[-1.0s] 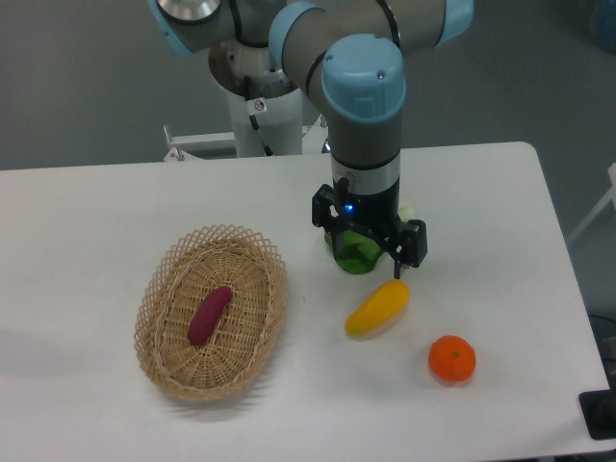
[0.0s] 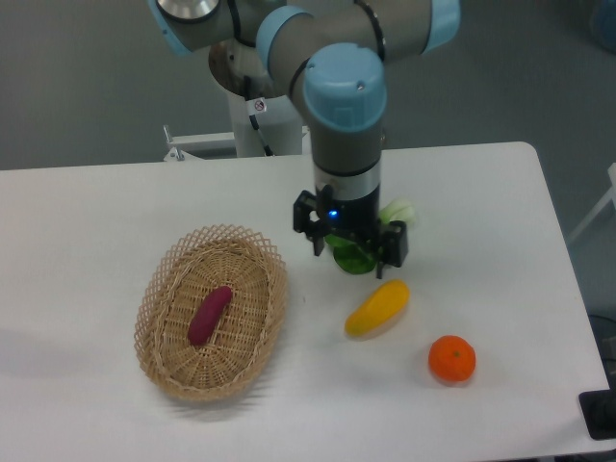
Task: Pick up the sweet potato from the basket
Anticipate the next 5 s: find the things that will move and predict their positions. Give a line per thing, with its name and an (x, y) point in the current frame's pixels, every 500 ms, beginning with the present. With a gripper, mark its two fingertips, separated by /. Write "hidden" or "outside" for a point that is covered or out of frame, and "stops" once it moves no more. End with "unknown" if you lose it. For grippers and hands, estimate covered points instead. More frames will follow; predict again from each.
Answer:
purple sweet potato: (210, 316) (210, 316) (210, 316) (210, 316) (210, 316) (210, 316) (209, 319) (221, 326) (285, 319) (371, 281) (418, 250)
gripper: (379, 273)/(321, 252) (302, 286)/(249, 266) (244, 309)/(196, 289) (233, 317)/(188, 296) (226, 320)/(183, 298) (215, 321)/(198, 313) (213, 323)/(200, 315) (226, 331)/(211, 323) (291, 323)/(273, 317) (386, 281)/(368, 276) (432, 250)/(414, 244)

